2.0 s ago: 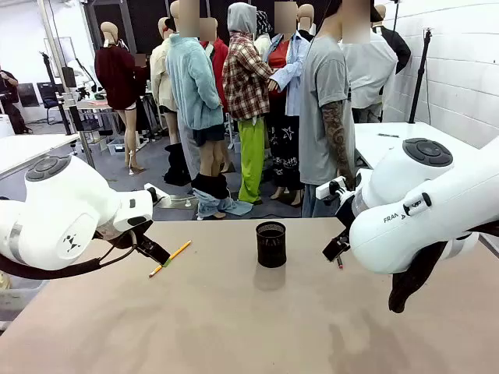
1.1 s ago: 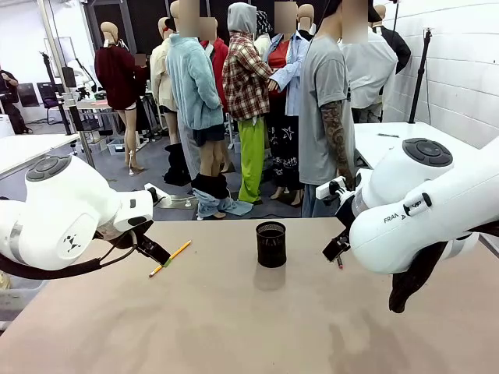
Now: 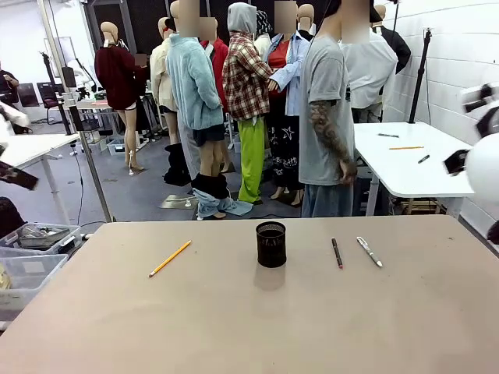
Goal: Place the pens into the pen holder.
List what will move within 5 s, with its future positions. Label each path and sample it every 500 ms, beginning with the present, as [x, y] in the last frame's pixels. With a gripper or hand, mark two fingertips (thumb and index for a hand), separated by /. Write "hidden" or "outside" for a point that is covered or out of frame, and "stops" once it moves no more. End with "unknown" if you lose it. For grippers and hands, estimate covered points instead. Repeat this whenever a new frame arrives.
white pen with gray grip: [370, 252] [370, 252] [370, 252] [370, 252] [370, 252] [370, 252] [370, 252] [370, 252] [370, 252] [369, 250] [353, 233]
yellow pencil: [406, 148] [406, 148] [406, 148] [400, 143] [388, 126] [381, 115] [380, 113] stops
hand on the left: [353, 178]/[346, 185] [395, 142]/[391, 148] [404, 147]/[408, 149] [398, 143]/[402, 146] [392, 125]/[390, 130] [381, 114]/[382, 118] [378, 113]/[380, 117] [381, 129]/[384, 135] [392, 136]/[396, 140] stops
hand on the right: outside outside outside outside outside [374, 116]/[376, 122] [375, 112]/[378, 117] [377, 111]/[381, 115] stops
robot's left gripper: [43, 187]/[8, 172] [14, 188]/outside [9, 185]/outside stops
robot's right gripper: [484, 164]/[442, 175] outside [459, 187]/[421, 199] [412, 224]/[382, 238] [411, 223]/[380, 238] [389, 232]/[363, 244] [385, 235]/[360, 245] [382, 244]/[358, 253] [376, 249]/[361, 254] [368, 252]/[365, 253] [363, 237]/[360, 238]

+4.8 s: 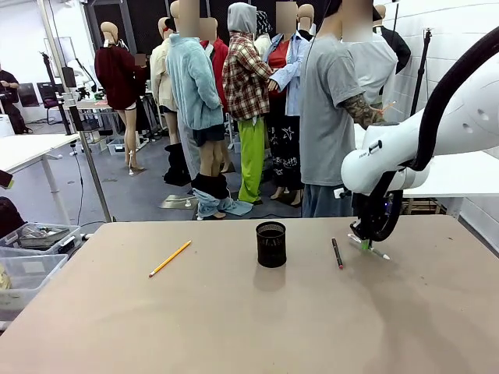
white pen with gray grip: [369, 247] [329, 212] [295, 191] [273, 197] [263, 210] [265, 225] [267, 240] stops
hand on the left: [391, 138]/[396, 141] outside outside outside outside outside outside outside outside outside [384, 110]/[388, 115]
robot's right gripper: [368, 249]/[365, 250] [338, 211]/[336, 213] [287, 182]/[286, 184] [269, 199]/[270, 201] [261, 208]/[261, 209] [265, 216]/[265, 217] [268, 220]/[268, 224] [313, 207]/[308, 215] [347, 227]/[334, 234] [338, 230]/[321, 236] [348, 243]/[329, 249]

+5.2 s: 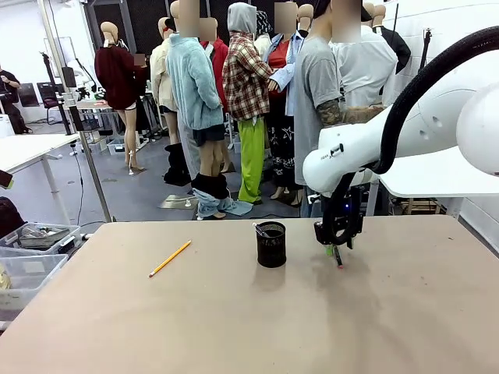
black pen with red end: [337, 253] [333, 246] [329, 238] [324, 231] [298, 204] [274, 193] [270, 213] [273, 233] [273, 238] stops
yellow pencil: hidden hidden hidden [356, 111] [331, 120] [312, 127] [279, 142] [243, 149] [244, 167] [262, 198] [269, 223]
blue-gray pen: hidden hidden hidden [363, 111] hidden [309, 127] [275, 141] [240, 147] [241, 166] [259, 198] [271, 231]
white marker with black cap: hidden hidden hidden [370, 108] hidden [316, 130] [280, 142] [244, 149] [246, 168] [265, 200] [276, 230]
hand on the left: [384, 110]/[388, 115] [377, 110]/[381, 115] [371, 111]/[373, 116] [364, 111]/[366, 117] [337, 119]/[339, 126] [317, 125]/[320, 135] [283, 140]/[288, 149] [247, 149]/[255, 158] [249, 170]/[255, 180] [268, 201]/[270, 216] [279, 205]/[264, 223]
hand on the right: outside outside outside [360, 109]/[367, 113] [329, 119]/[333, 125] [306, 127]/[303, 138] [287, 144]/[283, 160] [259, 160]/[257, 175] [260, 165]/[258, 179] [280, 167]/[277, 182] [294, 169]/[291, 184]
robot's right gripper: [349, 248]/[330, 254] [344, 253]/[333, 257] [338, 255]/[335, 256] [326, 233]/[324, 234] [285, 189]/[284, 190] [274, 195]/[274, 197] [266, 209]/[266, 210] [270, 218]/[270, 220] [279, 213]/[279, 221] [382, 208]/[377, 219] outside

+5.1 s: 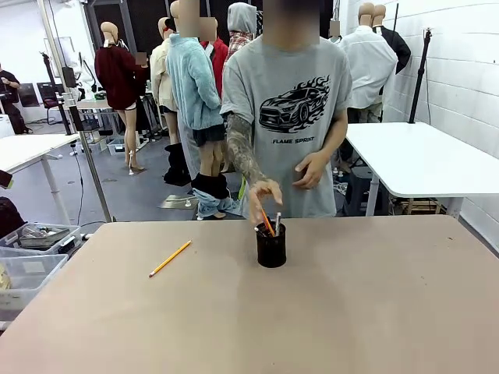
hand on the left: [280, 203]/[260, 221] [242, 190]/[217, 205] [227, 217]/[216, 223] [226, 221]/[220, 228] [224, 221]/[219, 228] [225, 221]/[220, 229] [232, 220]/[228, 228] [237, 216]/[232, 224] stops
hand on the right: [296, 169]/[293, 184] [310, 192]/[312, 203] [319, 216]/[325, 223] [310, 216]/[315, 224] [309, 216]/[314, 224] [316, 216]/[320, 223] [322, 216]/[326, 223] [326, 217]/[331, 225] stops
robot's left gripper: [9, 185]/outside [9, 185]/outside [10, 185]/outside [79, 186]/[51, 172] [138, 204]/[118, 188] [145, 210]/[126, 195] [167, 232]/[152, 218] [178, 252]/[163, 238] [181, 260]/[164, 249] [182, 261]/[169, 252] [180, 259]/[175, 256]

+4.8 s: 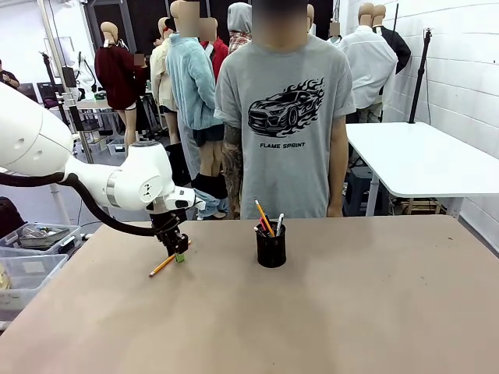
yellow pencil: [170, 259] [174, 260] [181, 227] [203, 192] [202, 195] [227, 180] [248, 184] [262, 188] [265, 195] [266, 205] [268, 216]
robot's left gripper: [181, 260]/[172, 254] [179, 259]/[178, 258] [183, 226]/[182, 225] [204, 189]/[204, 189] [203, 192]/[203, 191] [227, 178]/[227, 178] [255, 181]/[255, 180] [264, 184]/[264, 183] [266, 191]/[266, 191] [268, 201]/[268, 200] [266, 203]/[267, 200]

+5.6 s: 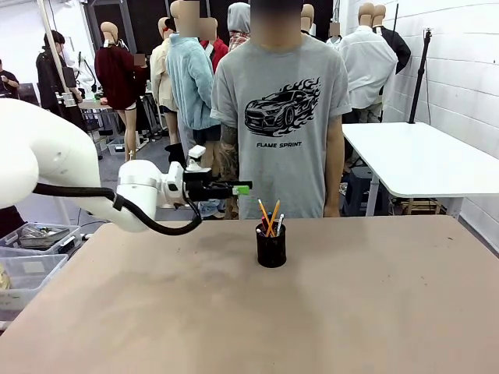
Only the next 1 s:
robot's left gripper: [250, 190]/[254, 184] [188, 175]/[190, 169] [119, 213]/[113, 207]

